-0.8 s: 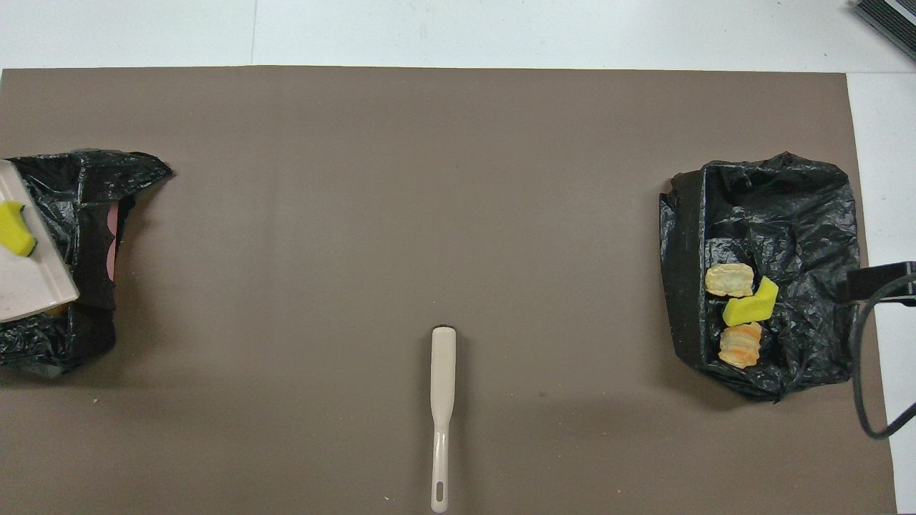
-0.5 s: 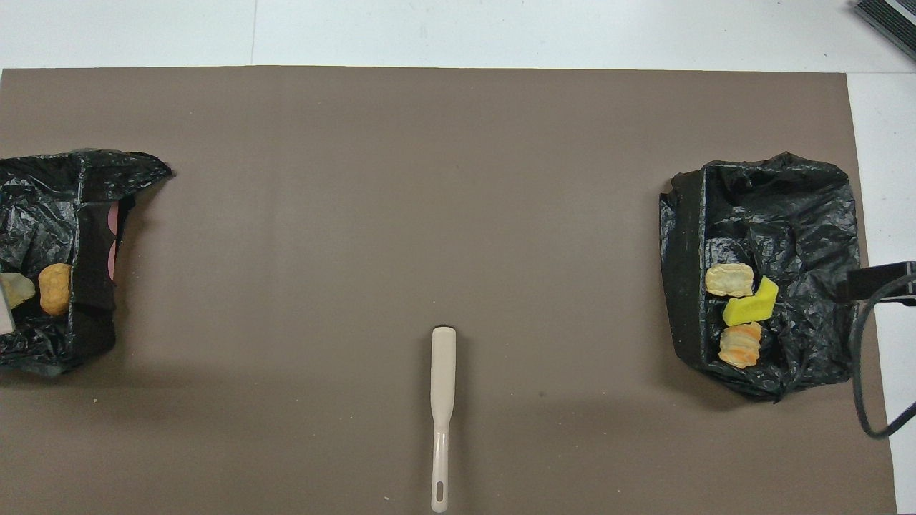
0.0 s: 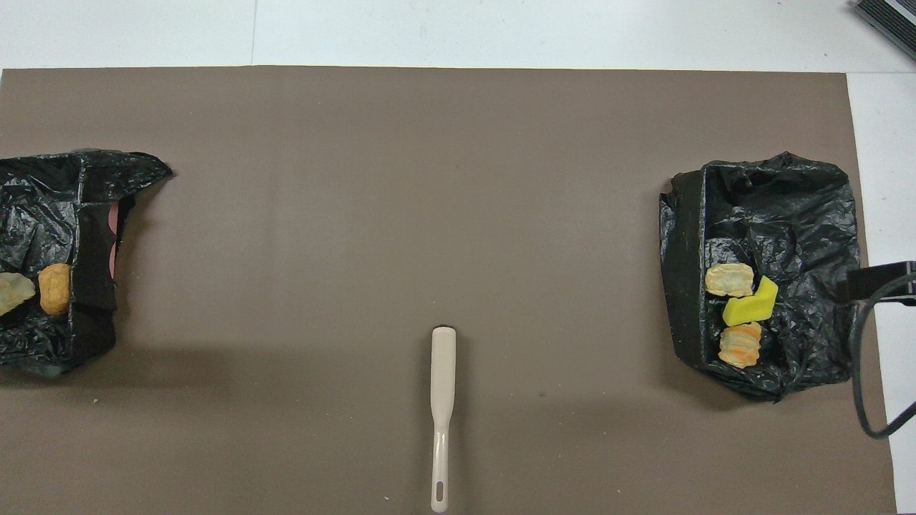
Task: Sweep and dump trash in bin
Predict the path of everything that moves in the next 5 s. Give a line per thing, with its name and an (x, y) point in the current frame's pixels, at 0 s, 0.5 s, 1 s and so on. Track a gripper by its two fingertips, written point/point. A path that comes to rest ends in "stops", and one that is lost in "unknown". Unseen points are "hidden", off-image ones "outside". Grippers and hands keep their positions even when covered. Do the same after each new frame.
beige dustpan: hidden hidden (7, 232) (120, 193) (248, 172) (345, 170) (402, 177) (439, 191) stops
robot's left gripper: outside outside outside (38, 260)/(14, 246) (238, 256)/(216, 250) (341, 249)/(319, 248) (411, 248)/(392, 247) (446, 265)/(429, 264) (445, 247)/(421, 247) (442, 220)/(387, 228) (340, 179)/(282, 190)

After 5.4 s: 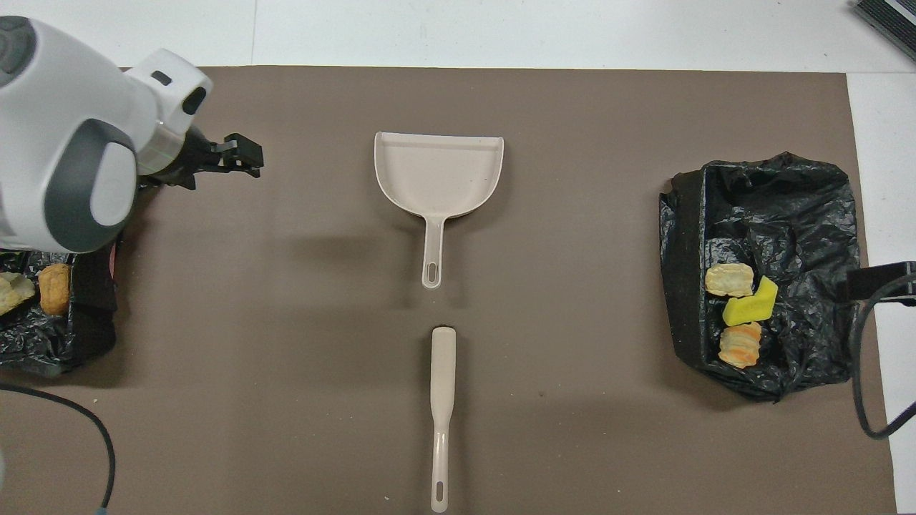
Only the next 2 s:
robot's left gripper: (249, 169)/(189, 180) (145, 179)/(80, 182) (95, 209)/(24, 207) (62, 265)/outside (70, 284)/outside

